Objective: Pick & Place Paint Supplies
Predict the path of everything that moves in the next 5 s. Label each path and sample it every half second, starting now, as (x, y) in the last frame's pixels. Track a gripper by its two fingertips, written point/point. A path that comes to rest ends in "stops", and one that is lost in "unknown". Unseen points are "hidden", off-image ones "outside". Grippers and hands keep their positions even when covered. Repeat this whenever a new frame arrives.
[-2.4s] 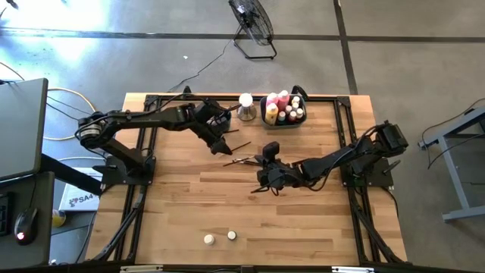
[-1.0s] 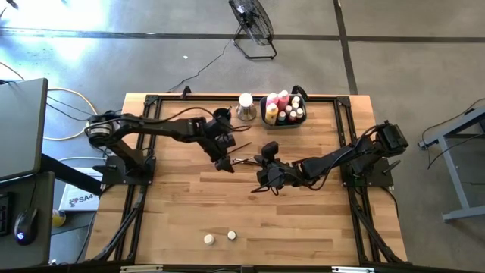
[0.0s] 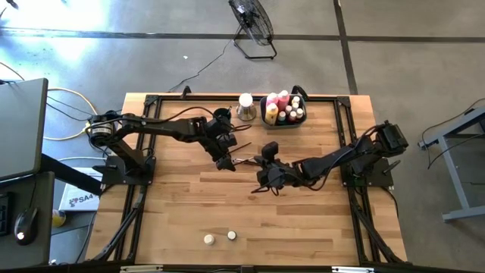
thin paintbrush: (239, 162) (240, 162) (240, 162) (243, 157) (247, 152) (251, 148) (257, 148) (263, 148) (266, 148) (268, 148) (271, 148)
robot's left gripper: (235, 170)/(235, 170) (234, 170)/(234, 171) (234, 170)/(234, 171) (242, 163)/(242, 163) (246, 160)/(246, 161) (249, 149)/(248, 149) (259, 150)/(259, 151) (267, 149)/(266, 149) (270, 151)/(270, 151) (271, 150)/(271, 151) (275, 150)/(275, 150)
robot's right gripper: (255, 157)/(255, 157) (255, 158)/(255, 157) (263, 151)/(263, 147) (280, 163)/(281, 159) (283, 167)/(284, 162) (273, 165)/(273, 163) (274, 148)/(274, 146) (274, 148)/(274, 146) (274, 149)/(274, 146) stops

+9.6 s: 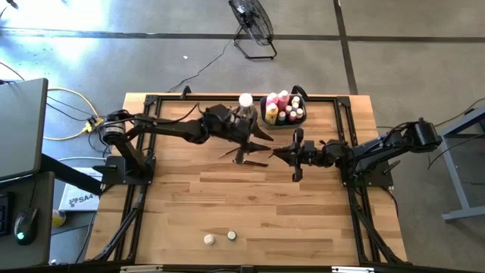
thin paintbrush: (274, 152) (273, 155) (272, 157) (272, 158) (271, 158) (271, 158) (271, 158) (271, 158) (271, 158) (271, 158) (258, 136)
robot's left gripper: (273, 140)/(271, 148) (275, 143)/(274, 151) (276, 145)/(275, 152) (280, 149)/(278, 156) (280, 150)/(279, 157) (281, 150)/(280, 157) (281, 148)/(281, 155) (281, 151)/(281, 152) (281, 151)/(281, 152) (281, 151)/(281, 152) (271, 134)/(271, 135)
robot's right gripper: (273, 152)/(273, 151) (271, 155)/(271, 154) (271, 157)/(271, 156) (270, 158)/(270, 157) (270, 157)/(270, 156) (270, 158)/(270, 156) (270, 158)/(270, 156) (270, 158)/(270, 156) (270, 158)/(270, 157) (270, 159)/(270, 154) (272, 162)/(272, 154)

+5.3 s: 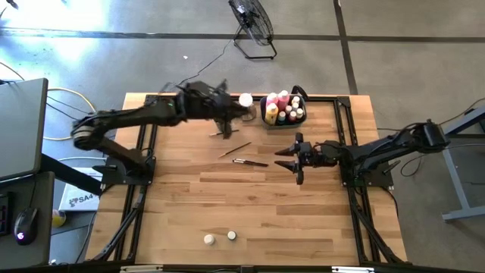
thin paintbrush: (244, 114) (229, 109) (214, 104) (214, 104) (219, 108) (222, 113) (223, 114) stops
robot's left gripper: (251, 111)/(251, 111) (221, 94)/(222, 94) (217, 94)/(217, 94) (216, 98)/(217, 98) (221, 100)/(221, 100) (222, 104)/(223, 104) (222, 104)/(223, 105) (226, 89)/(231, 95) (222, 101)/(225, 108) (213, 120)/(214, 127) (206, 129)/(208, 136)

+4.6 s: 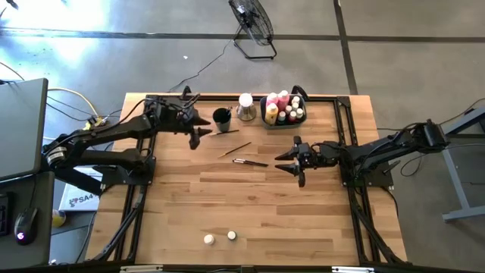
thin paintbrush: (224, 133) (224, 133) (224, 133) (224, 133) (224, 133) (224, 133) (224, 133) (225, 142) (226, 150) (228, 152) (230, 154)
robot's left gripper: (211, 124)/(213, 130) (207, 130)/(208, 137) (208, 132)/(210, 139) (208, 133)/(210, 140) (208, 130)/(211, 136) (209, 131)/(211, 137) (209, 135)/(210, 136) (207, 146)/(207, 146) (210, 158)/(210, 158) (212, 151)/(212, 151) (212, 159)/(212, 159)

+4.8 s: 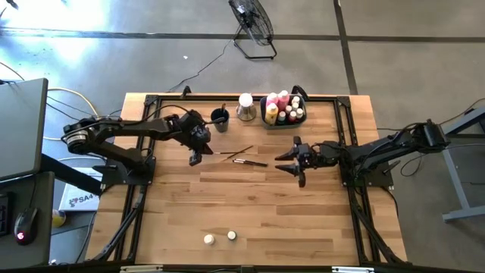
robot's left gripper: (212, 154)/(212, 154) (213, 167)/(213, 167) (219, 160)/(219, 160) stops
robot's right gripper: (275, 166)/(275, 160) (274, 173)/(273, 166) (252, 174)/(253, 167) (245, 166)/(246, 158) (244, 162)/(245, 155) (237, 157)/(238, 150) (237, 158)/(237, 152) stops

